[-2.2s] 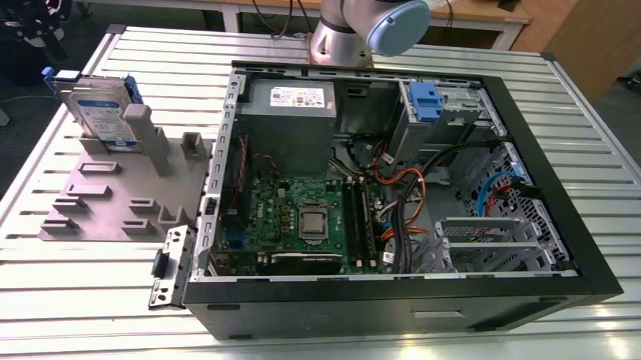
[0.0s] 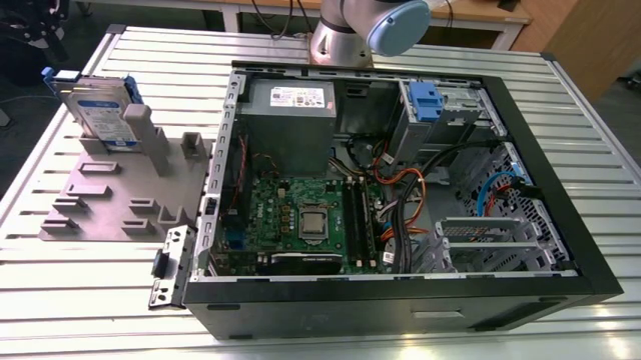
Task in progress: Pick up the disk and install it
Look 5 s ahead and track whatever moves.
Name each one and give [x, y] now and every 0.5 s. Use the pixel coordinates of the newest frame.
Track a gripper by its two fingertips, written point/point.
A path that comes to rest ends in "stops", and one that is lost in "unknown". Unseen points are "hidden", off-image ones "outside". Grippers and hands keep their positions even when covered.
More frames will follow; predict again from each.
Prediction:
gripper: [62, 58]/[62, 59] [60, 58]/[58, 60] [65, 55]/[52, 64] [68, 54]/[50, 67] [66, 58]/[49, 71] [69, 59]/[49, 75] [70, 62]/[51, 79] [72, 61]/[54, 78] [73, 65]/[56, 82] [75, 69]/[59, 86] [77, 74]/[62, 91]

